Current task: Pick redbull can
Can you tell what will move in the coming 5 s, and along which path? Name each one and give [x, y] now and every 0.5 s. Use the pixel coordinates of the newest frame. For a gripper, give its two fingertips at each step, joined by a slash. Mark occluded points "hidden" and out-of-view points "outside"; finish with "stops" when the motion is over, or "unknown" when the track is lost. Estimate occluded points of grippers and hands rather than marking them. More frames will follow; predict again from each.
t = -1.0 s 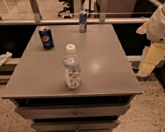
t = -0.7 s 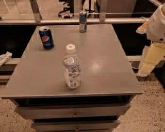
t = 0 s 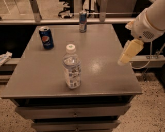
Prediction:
Red Bull can: [83, 21] [83, 21] [83, 21] [83, 21] [83, 21] [83, 21] [83, 21] [83, 21] [83, 21] [83, 21] [86, 20]
robot gripper: [121, 64]/[119, 62] [105, 53]/[103, 51] [97, 47]/[95, 44] [93, 43]/[92, 40] [89, 35]/[88, 32] [84, 32]/[84, 30] [80, 30]/[80, 28] [78, 29]/[78, 26] [76, 27]/[76, 24] [77, 23]/[78, 21] [82, 21]/[83, 20]

